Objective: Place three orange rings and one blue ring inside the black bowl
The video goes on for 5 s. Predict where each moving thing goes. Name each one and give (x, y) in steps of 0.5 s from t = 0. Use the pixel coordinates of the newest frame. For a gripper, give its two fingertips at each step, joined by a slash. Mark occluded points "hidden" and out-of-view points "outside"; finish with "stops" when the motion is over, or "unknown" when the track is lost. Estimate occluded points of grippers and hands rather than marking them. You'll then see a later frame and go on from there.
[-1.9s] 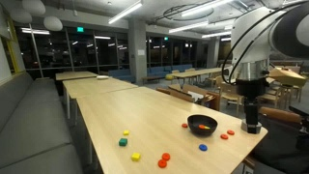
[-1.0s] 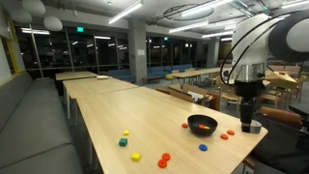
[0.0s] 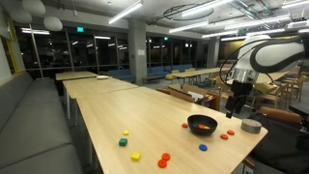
gripper: (237, 113)/(229, 117) (234, 121)/(225, 124) (233, 129)/(224, 132) (233, 134)/(223, 137) (231, 136)/(221, 139) (231, 135)/(221, 139) (231, 135)/(221, 138) (231, 134)/(221, 138) (230, 134)/(221, 138) (228, 136)/(223, 138) (227, 135)/(223, 137)

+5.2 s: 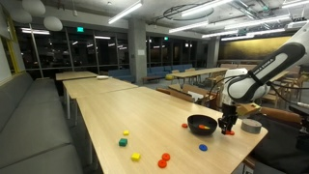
orange ring: (227, 132) (225, 119) (215, 110) (210, 115) (207, 122) (199, 127) stops
gripper: (229, 132)/(224, 134) (228, 120)/(223, 122) (217, 109)/(212, 109) (212, 115)/(207, 115) (215, 122)/(206, 122) (222, 115)/(209, 115) (239, 114)/(225, 116) (239, 121)/(229, 125) (242, 126)/(234, 130) (240, 129)/(232, 133) (236, 128)/(227, 132)

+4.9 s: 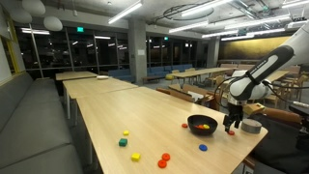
orange ring: (231, 132) (231, 132) (231, 132) (231, 132) (231, 131) (227, 125) (220, 115) (211, 114) (205, 124) hidden hidden
gripper: (236, 128)/(228, 132) (235, 129)/(227, 133) (236, 130)/(227, 133) (236, 131)/(228, 133) (234, 131)/(229, 132) (229, 124)/(225, 125) (221, 113)/(217, 114) (212, 112)/(207, 113) (212, 115)/(204, 115) (214, 122)/(204, 123) (208, 136)/(198, 141)

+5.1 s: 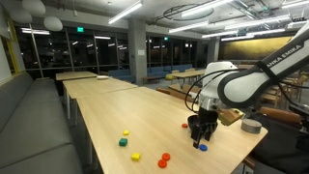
gripper: (207, 140)/(196, 147) (202, 157)/(195, 171) (203, 166)/outside (202, 167)/outside (198, 162)/outside (196, 164)/outside (194, 167)/outside (192, 169)/outside (191, 172)/outside outside (191, 171)/outside

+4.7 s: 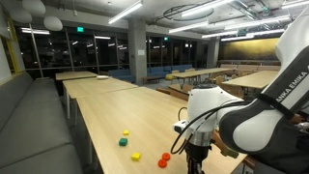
orange ring: hidden (192, 164) (194, 137) (201, 119) (211, 112) (216, 116) (213, 122) (208, 125) (207, 127) hidden hidden
gripper: outside (192, 164)/(193, 172) (194, 135)/(192, 140) (202, 116)/(198, 119) (213, 110)/(209, 113) (219, 115)/(214, 117) (215, 120)/(211, 122) (212, 119)/(205, 121) (210, 121)/(199, 125) (204, 131)/(192, 136) (205, 139)/(192, 144)

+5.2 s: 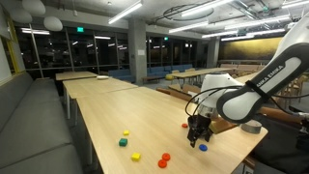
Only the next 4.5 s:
blue ring: (203, 147) (203, 147) (203, 147) (203, 147) (203, 147) (203, 147) (203, 147) (203, 146) (203, 143) (204, 140)
gripper: (206, 141)/(193, 146) (210, 143)/(196, 148) (211, 143)/(197, 146) (212, 144)/(198, 147) (213, 146)/(199, 149) (213, 146)/(199, 149) (213, 145)/(199, 149) (212, 146)/(200, 150) (208, 146)/(201, 148) (207, 143)/(201, 145)

